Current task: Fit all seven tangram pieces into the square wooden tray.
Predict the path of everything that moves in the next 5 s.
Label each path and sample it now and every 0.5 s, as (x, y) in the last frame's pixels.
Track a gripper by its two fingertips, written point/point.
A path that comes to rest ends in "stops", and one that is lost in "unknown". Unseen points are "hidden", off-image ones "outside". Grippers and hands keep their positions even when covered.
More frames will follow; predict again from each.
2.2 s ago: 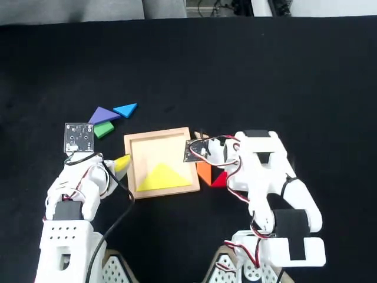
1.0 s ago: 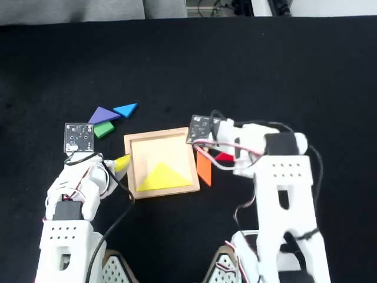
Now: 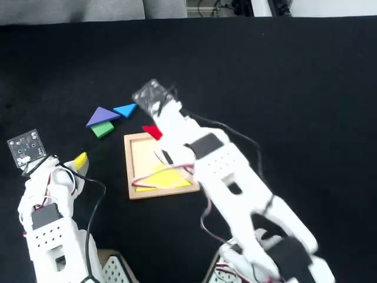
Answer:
large red triangle: (166, 142) (153, 143) (144, 155) (144, 156) (146, 156) (147, 156) (146, 158) (143, 162) (142, 165) stops
right gripper: (162, 150)/(175, 140) (147, 145)/(162, 143) (138, 155)/(154, 153) (138, 156)/(154, 153) (139, 153)/(156, 150) (144, 138)/(159, 136) (154, 133)/(164, 130) (151, 147)/(158, 144) (151, 153)/(157, 150) (153, 155)/(159, 152) (157, 154)/(163, 151)

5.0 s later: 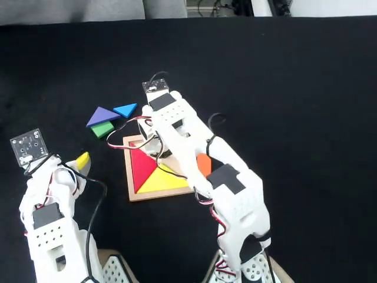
right gripper: (157, 154)/(163, 151) (156, 156)/(162, 153) (153, 159)/(159, 156) (152, 162)/(158, 159) (151, 165)/(157, 162) (152, 162)/(158, 159) (154, 158)/(159, 155) (154, 158)/(159, 155) (172, 141)/(178, 138) (177, 139)/(183, 136) (179, 139)/(184, 136)

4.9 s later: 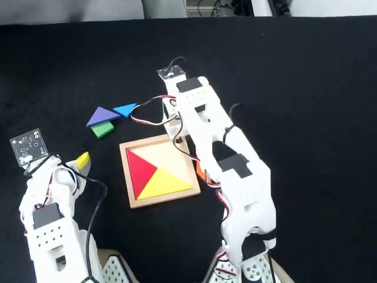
large red triangle: (140, 172) (144, 165) (147, 157) (149, 151) (146, 154) (143, 158) stops
square wooden tray: (159, 170) (163, 163) (166, 157) (169, 152) (166, 155) (162, 159) stops
large yellow triangle: (162, 185) (164, 179) (166, 173) (167, 168) (164, 171) (162, 175) stops
left gripper: (88, 152)/(83, 156) (88, 152)/(83, 156) (88, 152)/(83, 156) (88, 152)/(83, 156) (88, 152)/(83, 156) (88, 152)/(83, 156) (89, 152)/(85, 156) (93, 152)/(88, 156) (97, 153)/(92, 156) (120, 161)/(115, 163) (138, 148)/(133, 149)
right gripper: (177, 140)/(183, 137) (184, 137)/(190, 134) (190, 133)/(196, 131) (195, 131)/(201, 130) (191, 134)/(197, 132) (186, 136)/(192, 134) (189, 135)/(196, 132) (198, 130)/(208, 127) (206, 125)/(219, 122) (214, 142)/(229, 141) (214, 148)/(230, 148)

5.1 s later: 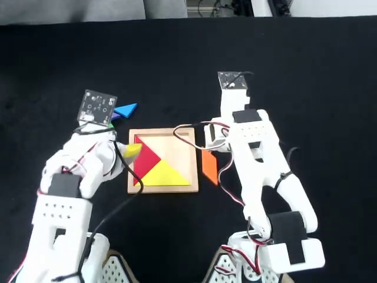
orange parallelogram: (210, 166) (210, 166) (210, 166) (210, 166) (210, 166) (210, 166) (211, 166) (208, 165) (204, 160) (192, 160) (186, 163)
left gripper: (141, 145)/(136, 146) (127, 129)/(122, 131) (120, 129)/(115, 131) (117, 132)/(112, 133) (111, 128)/(106, 129) (105, 124)/(100, 126) stops
right gripper: (213, 149)/(230, 149) (211, 153)/(227, 152) (202, 161)/(220, 159) (199, 165)/(216, 162) (200, 164)/(217, 162) (201, 163)/(217, 161) (201, 164)/(217, 162) (201, 163)/(215, 161) (198, 161)/(211, 158) (185, 162)/(199, 159) (179, 164)/(192, 161)

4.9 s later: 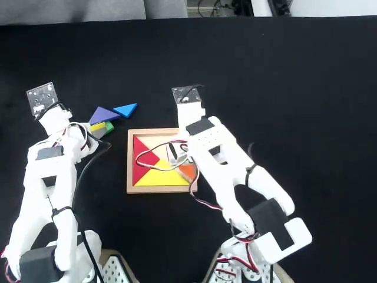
right gripper: (179, 164)/(193, 161) (178, 163)/(192, 160) (177, 165)/(190, 162) (177, 165)/(190, 162) (174, 166)/(188, 162) (173, 163)/(188, 158) (171, 161)/(188, 156) (173, 151)/(190, 147) (174, 154)/(191, 150) stops

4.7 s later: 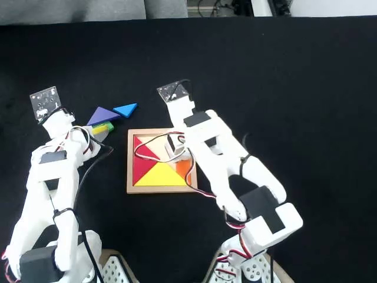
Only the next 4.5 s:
left gripper: (108, 126)/(103, 128) (108, 126)/(103, 128) (108, 126)/(103, 128) (108, 126)/(103, 128) (108, 126)/(103, 128) (105, 114)/(99, 115) (101, 102)/(96, 102) (108, 120)/(102, 119) (107, 122)/(100, 122) (108, 121)/(99, 123)
right gripper: (176, 159)/(192, 154) (175, 153)/(191, 148) (174, 154)/(190, 149) (174, 155)/(190, 150) (176, 157)/(192, 152) (184, 156)/(200, 151) (192, 155)/(208, 150) (198, 152)/(214, 148) (205, 148)/(221, 144) (206, 145)/(222, 141)

